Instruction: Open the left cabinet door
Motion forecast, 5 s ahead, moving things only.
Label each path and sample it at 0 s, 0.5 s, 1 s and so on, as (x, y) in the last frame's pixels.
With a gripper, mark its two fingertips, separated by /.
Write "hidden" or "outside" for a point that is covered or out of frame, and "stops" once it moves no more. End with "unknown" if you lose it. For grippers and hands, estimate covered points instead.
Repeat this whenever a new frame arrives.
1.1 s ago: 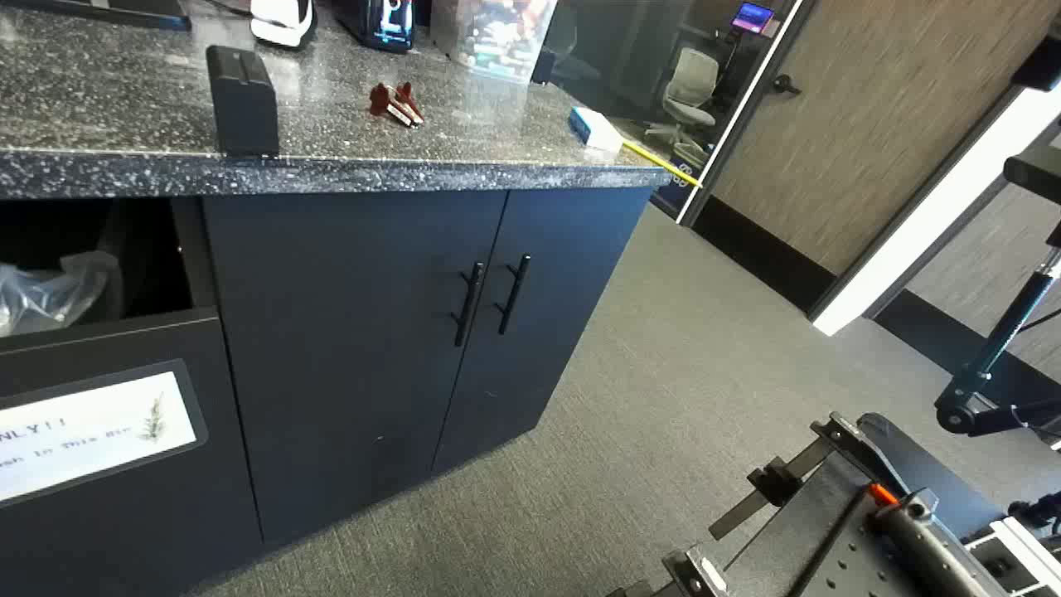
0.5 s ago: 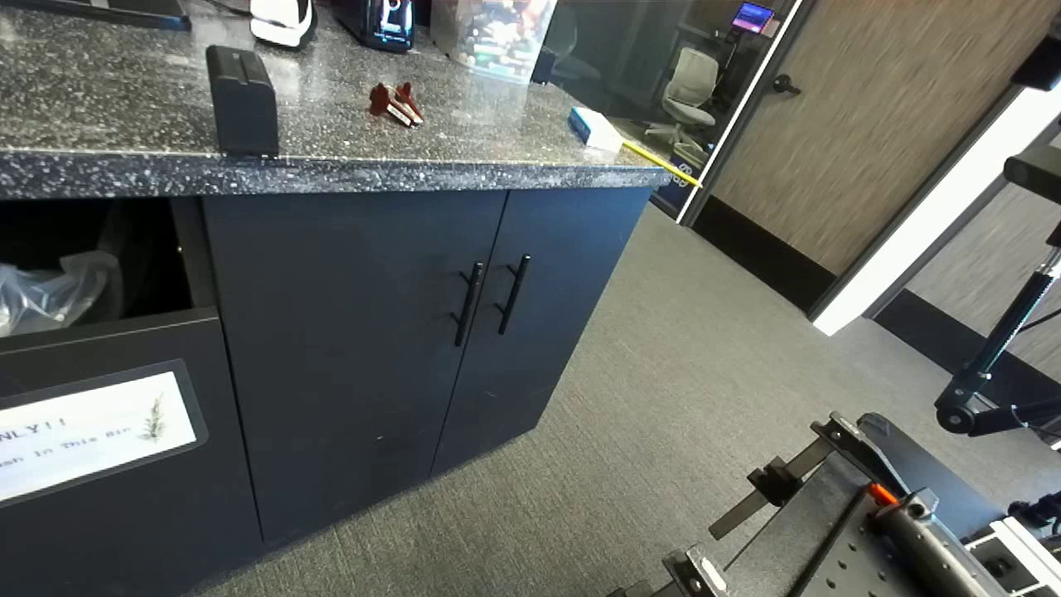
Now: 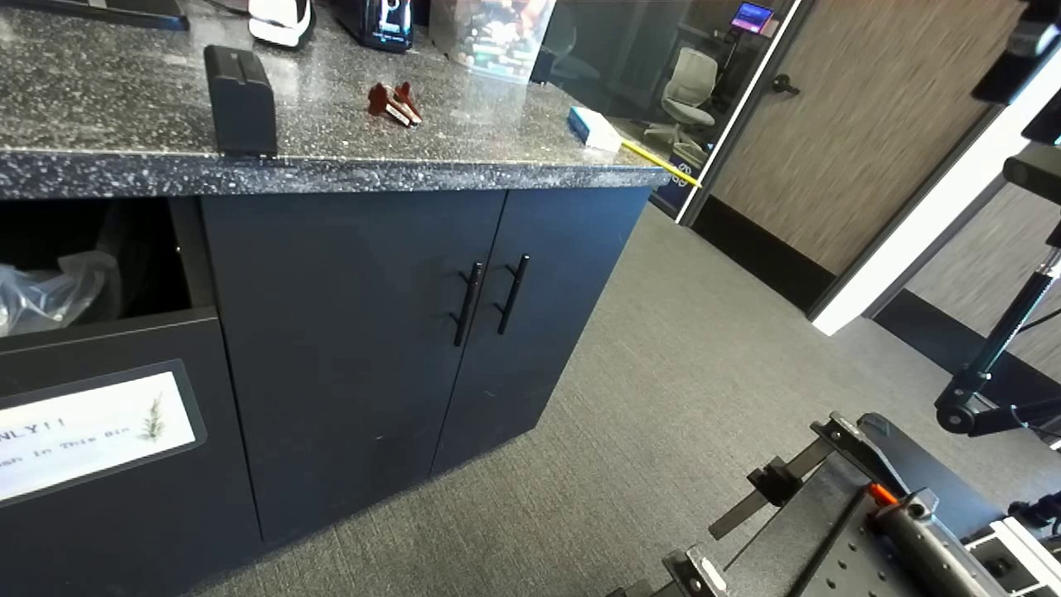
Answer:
dark cabinet door with bar handle: (350, 350) (350, 350) (350, 350) (350, 350) (350, 350) (350, 350) (350, 350) (352, 357) (355, 366) stops
black two-finger gripper: (988, 96)/(1034, 136) (828, 168)/(884, 191) (667, 240)/(734, 247) (515, 305)/(590, 297) (477, 284)/(546, 281) (449, 284)/(512, 284) (461, 287)/(481, 289) (469, 302)/(486, 304) (479, 321)/(495, 323) (484, 332)/(500, 334) (485, 337)/(502, 339)

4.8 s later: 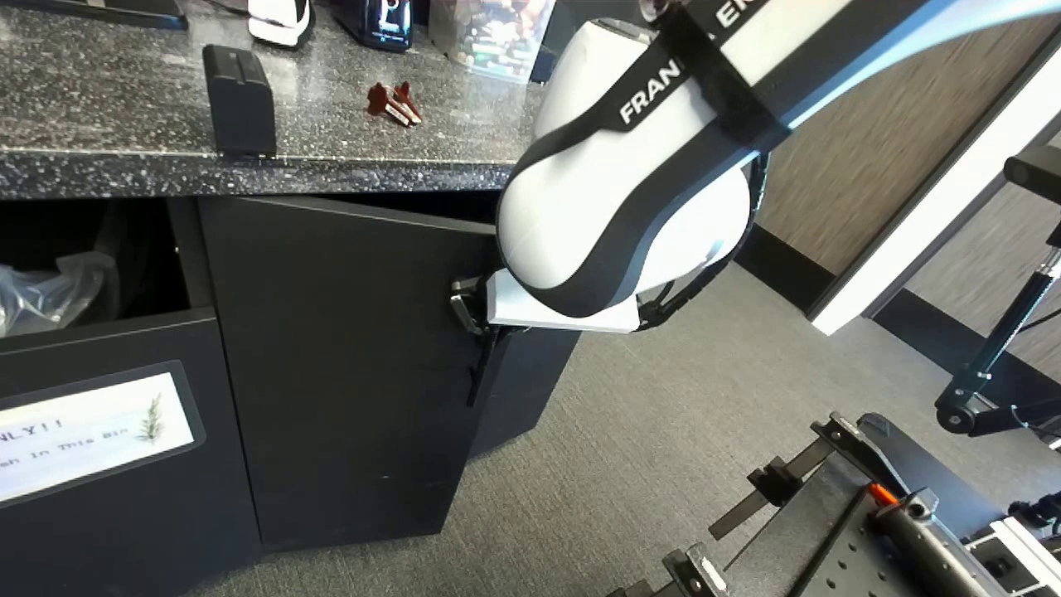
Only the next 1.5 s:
dark cabinet door with bar handle: (358, 373) (358, 375) (353, 393) (339, 433)
black two-finger gripper: (486, 335)/(502, 337) (484, 340)/(501, 342) (376, 407)/(466, 402) (111, 565)/(379, 544)

